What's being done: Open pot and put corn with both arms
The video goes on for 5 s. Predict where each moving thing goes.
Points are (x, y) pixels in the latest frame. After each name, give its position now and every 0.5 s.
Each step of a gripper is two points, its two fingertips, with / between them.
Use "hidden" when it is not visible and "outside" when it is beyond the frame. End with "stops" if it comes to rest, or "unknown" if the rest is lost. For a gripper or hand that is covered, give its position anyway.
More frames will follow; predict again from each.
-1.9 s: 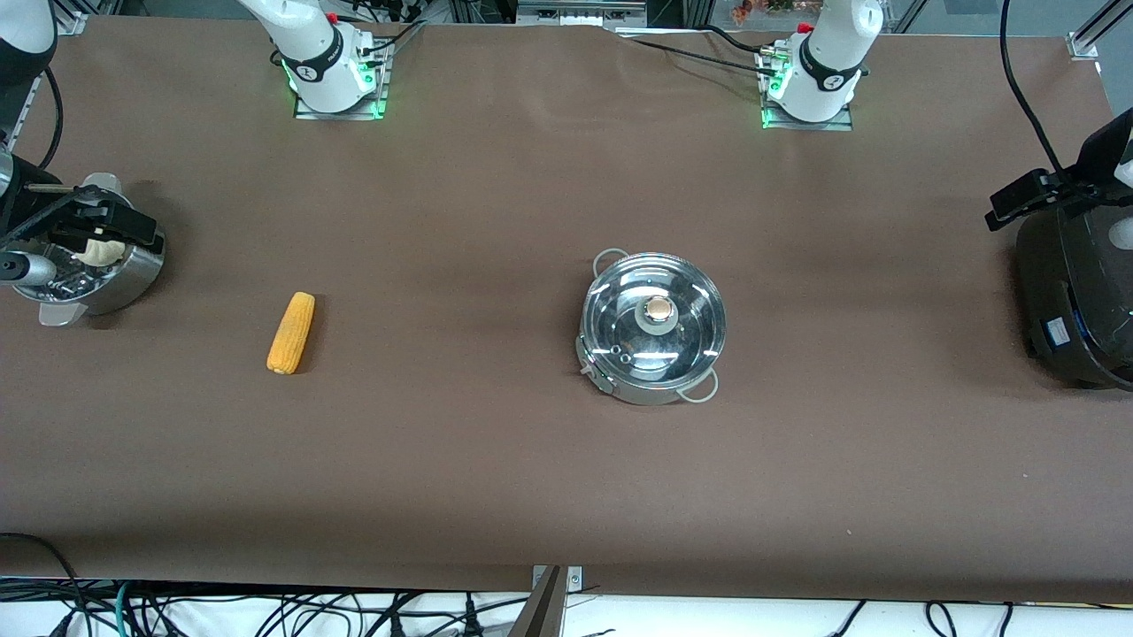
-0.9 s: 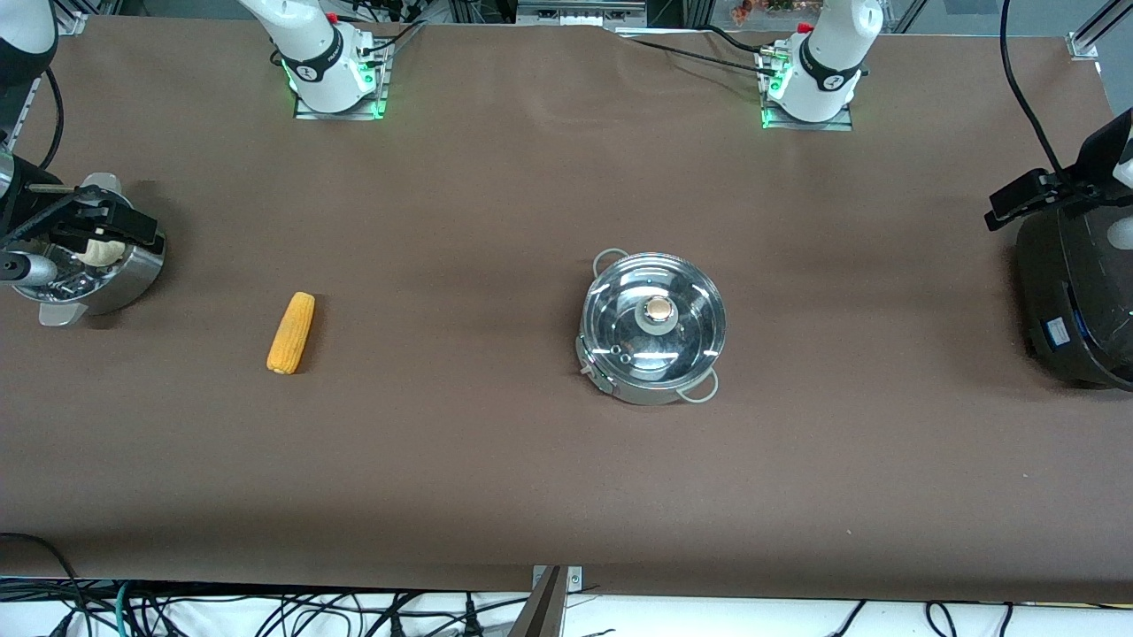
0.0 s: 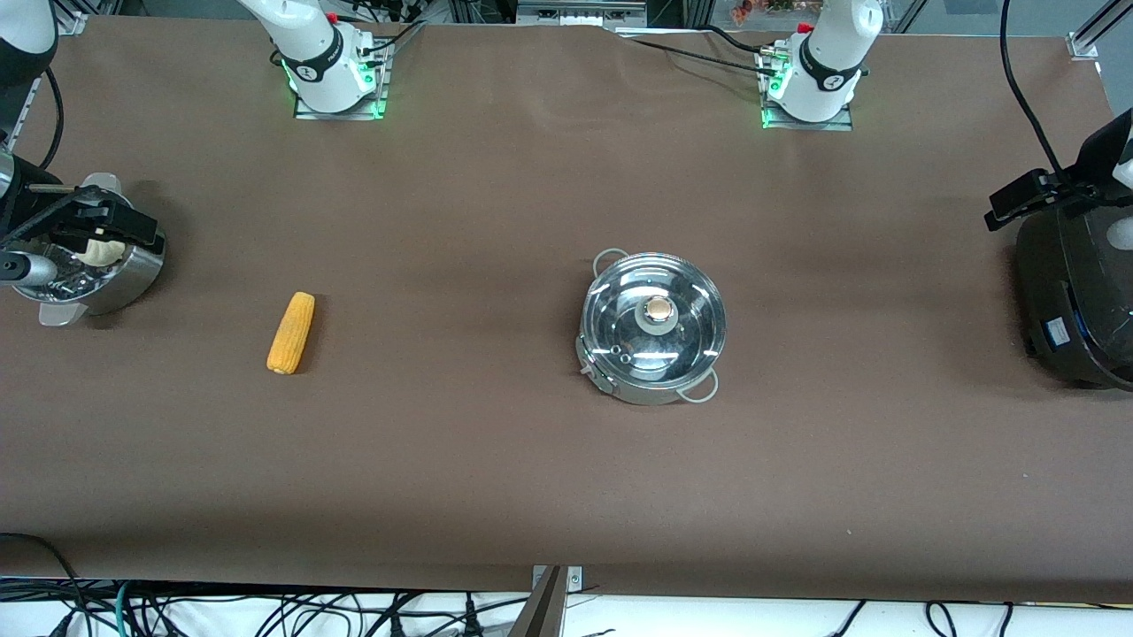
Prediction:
robot's left gripper: (991, 222)/(1064, 212) (991, 222)/(1064, 212) (992, 222)/(1065, 212) (993, 222)/(1066, 212) (988, 227)/(1060, 216) (936, 236)/(1002, 229) (825, 250)/(887, 245) (713, 278)/(771, 274) (644, 287)/(698, 283) (633, 294)/(686, 290) (626, 302)/(677, 298)
robot's right gripper: (88, 246)/(157, 247) (87, 247)/(156, 248) (92, 251)/(160, 253) (116, 266)/(180, 267) (167, 313)/(224, 314) (251, 362)/(300, 363) (262, 360)/(309, 361) (252, 347)/(299, 349) (256, 335)/(301, 337) (262, 331)/(307, 332) (272, 329)/(307, 331)

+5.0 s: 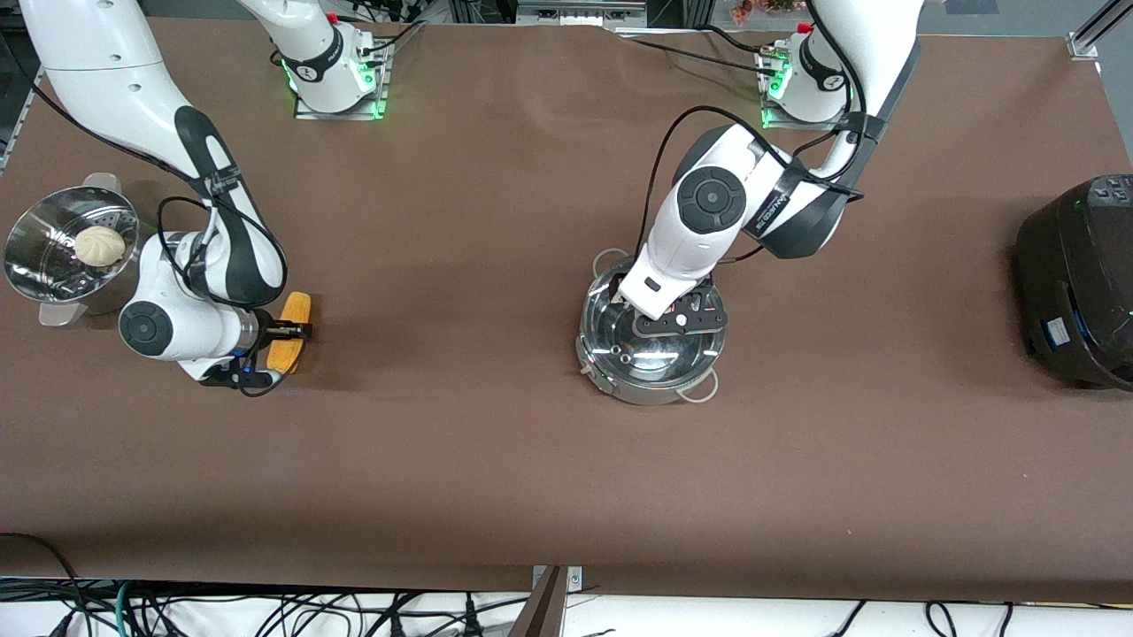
yellow corn cob: (289, 333) (287, 335) (278, 340) (294, 347) (319, 344) (348, 342) (423, 330) (501, 319) (579, 307) (613, 308) (635, 311)
glass pot lid with knob: (655, 318) (655, 318) (655, 318) (655, 318) (655, 318) (658, 320) (728, 331) (801, 342) (873, 353) (875, 365) (872, 373)
robot's left gripper: (626, 302)/(677, 298) (635, 308)/(677, 304) (638, 309)/(677, 305) (642, 310)/(674, 307) (643, 311)/(671, 308) (646, 312)/(674, 309) (690, 309)/(720, 306) (784, 330)/(815, 331) (871, 339)/(900, 346) (882, 362)/(909, 371) (869, 360)/(894, 368)
robot's right gripper: (274, 329)/(306, 331) (280, 333)/(301, 333) (267, 338)/(290, 338) (283, 344)/(308, 343) (310, 342)/(335, 339) (340, 341)/(359, 339) (352, 342)/(371, 341) (451, 317)/(470, 319) (569, 304)/(588, 306) (618, 305)/(636, 306) (633, 307)/(651, 307)

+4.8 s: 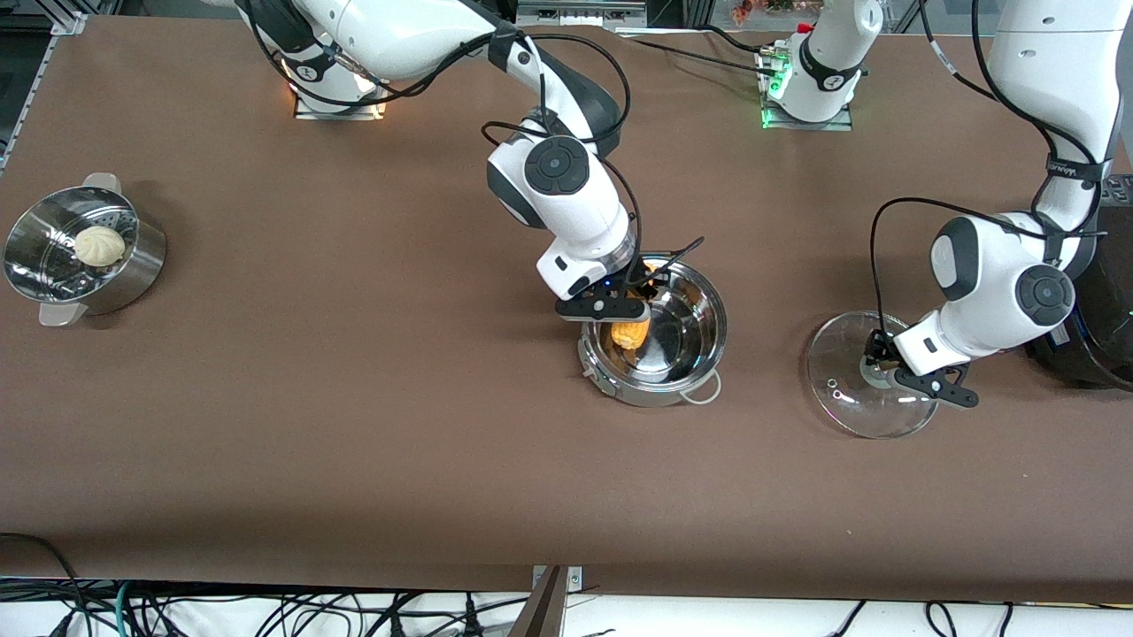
yellow corn cob: (634, 310) (637, 313) (641, 315) (642, 320) (642, 328) (641, 335) (635, 335) (625, 331) stops
robot's left gripper: (872, 362)/(898, 370) (867, 359)/(892, 367) (861, 354)/(908, 370) (902, 324)/(957, 339) (949, 285)/(1015, 298) (1002, 199)/(1078, 206) (1018, 217)/(1095, 214) (1005, 223)/(1080, 219) stops
robot's right gripper: (630, 304)/(648, 305) (633, 306)/(651, 305) (631, 308)/(649, 305) (632, 314)/(648, 311) (623, 318)/(655, 312) (615, 313)/(665, 304) (565, 326)/(620, 318) (453, 354)/(512, 356) (273, 373)/(334, 391) (149, 357)/(206, 381) (69, 295)/(121, 322)

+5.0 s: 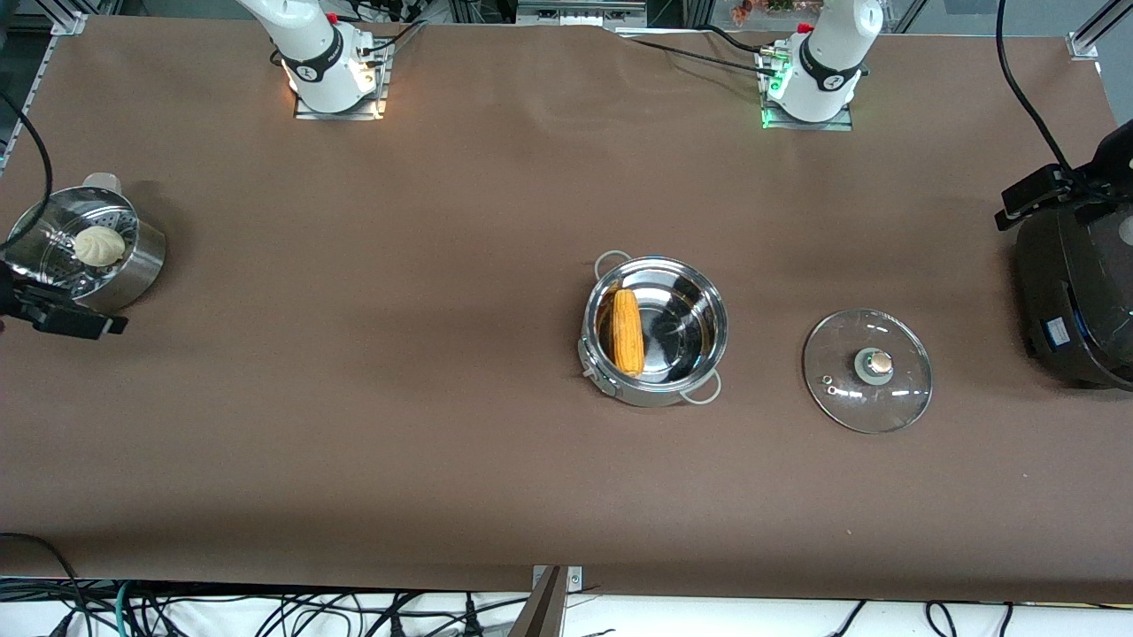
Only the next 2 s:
robot's right gripper: (73, 298)/(124, 325) (61, 239)/(116, 262) (78, 221)/(145, 231) (97, 200)/(167, 203) (107, 200)/(176, 202)

